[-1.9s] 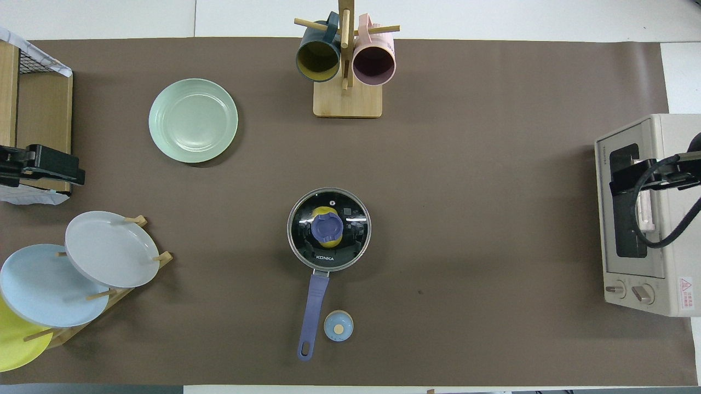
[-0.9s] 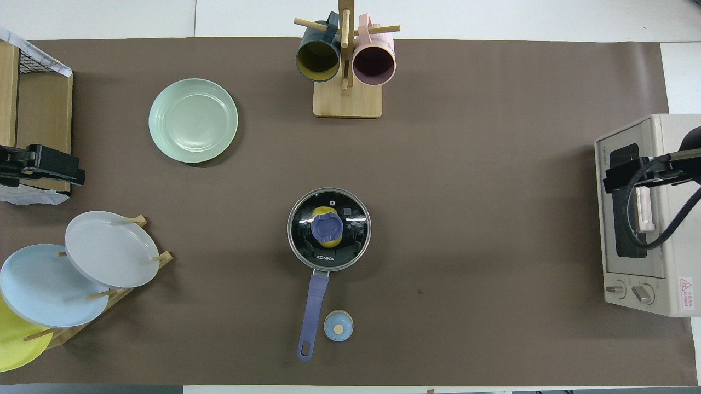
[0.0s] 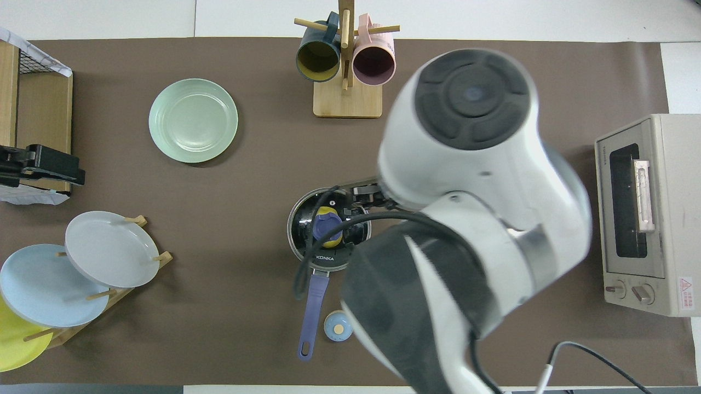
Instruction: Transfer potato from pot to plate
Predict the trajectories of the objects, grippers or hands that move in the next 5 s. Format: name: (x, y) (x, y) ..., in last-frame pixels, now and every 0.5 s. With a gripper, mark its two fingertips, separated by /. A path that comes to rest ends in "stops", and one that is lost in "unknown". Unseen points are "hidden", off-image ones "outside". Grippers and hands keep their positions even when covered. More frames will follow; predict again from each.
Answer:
glass lid with blue knob: (329, 229) (329, 229) (329, 229) (329, 229) (329, 229) (329, 228) (340, 221) hidden (527, 183) (525, 191) (528, 199)
robot's left gripper: (76, 176)/(13, 178) (76, 176)/(13, 178) (76, 176)/(13, 178) (76, 176)/(13, 178) (76, 176)/(13, 178) (76, 176)/(13, 178) (76, 175)/(13, 177) (97, 155)/(35, 157) (293, 192)/(240, 197) (352, 225)/(307, 229) (351, 229)/(308, 233)
robot's right gripper: (425, 193)/(368, 201) (344, 196)/(295, 204) (347, 211)/(303, 220) (346, 223)/(303, 233) (344, 223)/(304, 232) (341, 223)/(309, 231) (343, 216)/(313, 223) (416, 177)/(387, 189) (535, 166)/(509, 180) (540, 180)/(516, 193) (545, 191)/(521, 203)

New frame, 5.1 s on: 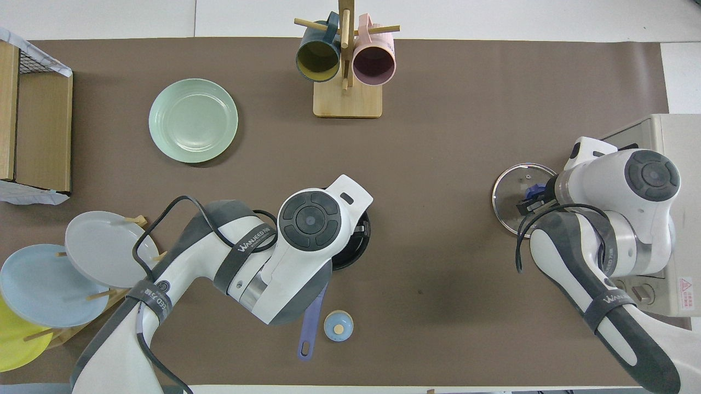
yellow potato: hidden hidden hidden (326, 227) (326, 227) hidden (326, 227) (326, 224) hidden hidden (254, 147)
robot's left gripper: (351, 230)/(308, 234) (349, 234)/(308, 237) (356, 247)/(315, 254) (356, 245)/(316, 254) (349, 233)/(309, 242) (346, 231)/(307, 240) (340, 232)/(312, 238) (339, 231)/(316, 236) (341, 222)/(317, 227) (316, 192)/(289, 198) (262, 147)/(235, 151)
robot's right gripper: (545, 191)/(521, 203) (588, 164)/(546, 185) (653, 161)/(593, 179) (653, 173)/(593, 189) (658, 178)/(597, 193) (656, 182)/(596, 198) (659, 191)/(598, 204) (661, 191)/(600, 203) (664, 190)/(603, 202) (677, 191)/(616, 200) (677, 191)/(616, 200)

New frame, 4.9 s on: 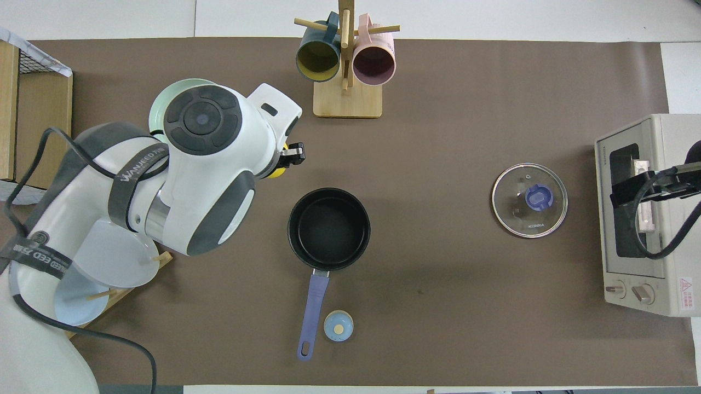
yellow potato: (275, 158) (188, 114) stops
robot's left gripper: (279, 157)/(252, 162) (194, 123)/(167, 123) (197, 124)/(174, 123) (192, 125)/(170, 123) (186, 111)/(145, 109) (113, 127)/(58, 128) (78, 170)/(15, 172) (96, 179)/(34, 181) (104, 187)/(43, 188) (94, 187)/(32, 189) (93, 186)/(30, 188)

